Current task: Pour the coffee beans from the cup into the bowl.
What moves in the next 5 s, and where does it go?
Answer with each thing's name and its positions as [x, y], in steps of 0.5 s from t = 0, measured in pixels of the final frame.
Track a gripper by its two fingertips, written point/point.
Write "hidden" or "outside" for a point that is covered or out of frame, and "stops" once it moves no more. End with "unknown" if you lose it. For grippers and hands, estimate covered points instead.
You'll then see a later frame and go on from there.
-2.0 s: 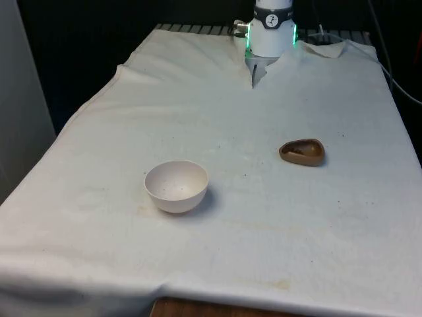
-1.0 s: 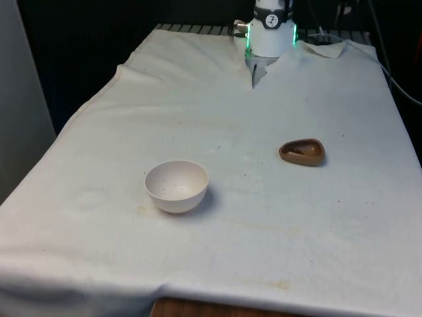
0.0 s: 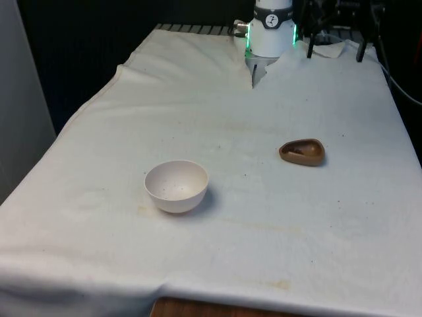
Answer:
black two-finger gripper: [309, 57]/[359, 61] [307, 88]/[355, 91] [306, 111]/[353, 113] [306, 129]/[352, 131] [307, 142]/[353, 144] [307, 142]/[352, 146] [307, 143]/[352, 148] [307, 146]/[351, 151] [307, 148]/[351, 153] [306, 149]/[350, 155] [311, 151]/[344, 155]

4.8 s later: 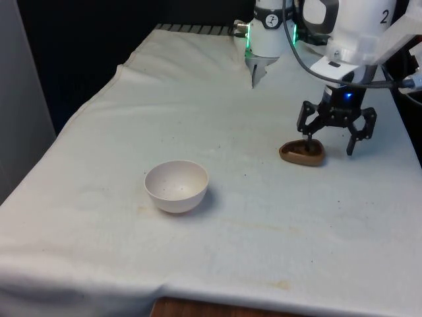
brown wooden cup: [303, 152] [306, 152] [306, 150] [302, 141] [296, 131] [289, 125] [283, 128] [276, 131] [264, 133] [249, 134] [234, 136]
coffee beans: [299, 152] [302, 152] [302, 150] [298, 142] [292, 131] [286, 125] [279, 129] [272, 132] [260, 134] [246, 136] [231, 137]
black two-finger gripper: [307, 150]/[349, 155] [317, 152]/[337, 156] [323, 151]/[329, 155] [320, 142]/[326, 147] [315, 133]/[321, 138] [309, 127]/[316, 133] [304, 130]/[311, 136] [298, 132]/[306, 138] [286, 133]/[295, 139] [271, 133]/[281, 139] [255, 133]/[266, 139]

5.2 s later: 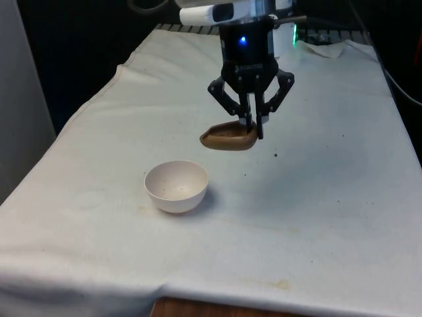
brown wooden cup: [229, 136] [216, 137] [202, 139] [188, 143] [178, 146] [184, 147] [189, 148] [192, 146] [195, 144] [196, 142] [193, 139]
coffee beans: [226, 137] hidden hidden hidden hidden hidden hidden hidden hidden hidden [180, 196]
black two-finger gripper: [249, 133]/[260, 138] [235, 131]/[246, 136] [219, 132]/[231, 136] [204, 134]/[216, 138] [192, 135]/[204, 138] [196, 135]/[208, 138] [201, 135]/[212, 137] [203, 133]/[214, 133] [205, 131]/[215, 130] [205, 128]/[214, 125] [200, 124]/[209, 120]

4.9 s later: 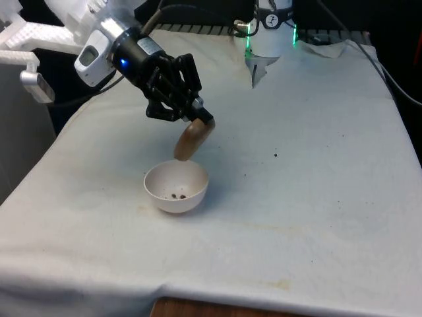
brown wooden cup: [194, 139] [189, 139] [184, 134] [180, 129] [186, 124] [192, 120] [189, 114] [181, 110] [169, 104] [171, 102] [183, 92]
black two-finger gripper: [201, 124]/[210, 120] [194, 124]/[203, 120] [187, 118]/[196, 114] [180, 111]/[189, 107] [185, 106]/[193, 101] [191, 101]/[199, 96] [185, 93]/[194, 88] [175, 89]/[183, 83] [162, 82]/[170, 77] [164, 79]/[171, 73] [176, 68]/[185, 62]

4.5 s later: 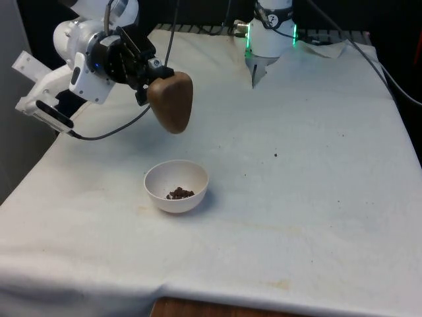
brown wooden cup: [171, 102] [183, 92] [194, 81] [206, 76] [217, 74] [227, 73] [233, 77] [241, 85] [243, 92] [245, 100] [246, 105]
black two-finger gripper: [164, 79]/[171, 73] [176, 68]/[185, 62] [189, 57]/[198, 51] [203, 52]/[211, 46] [216, 51]/[225, 44] [228, 52]/[237, 44] [235, 57]/[244, 50] [243, 64]/[253, 57] [247, 72]/[256, 66] [251, 81]/[260, 75] [253, 87]/[262, 82]

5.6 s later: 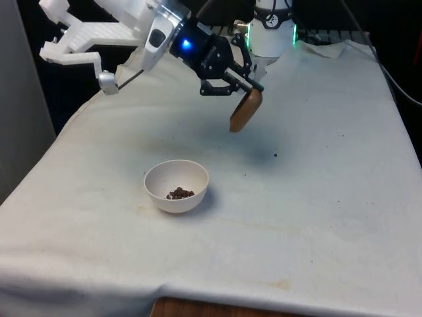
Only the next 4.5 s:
brown wooden cup: [246, 110] [245, 113] [245, 116] [245, 118] [244, 121] [243, 123] [241, 125] [240, 127] [240, 130] [240, 132]
black two-finger gripper: [253, 92]/[263, 89] [253, 96]/[264, 94] [253, 100]/[265, 99] [253, 104]/[266, 103] [253, 107]/[266, 106] [253, 110]/[265, 110] [253, 113]/[264, 114] [252, 116]/[263, 118] [252, 120]/[262, 122] [254, 123]/[262, 126]

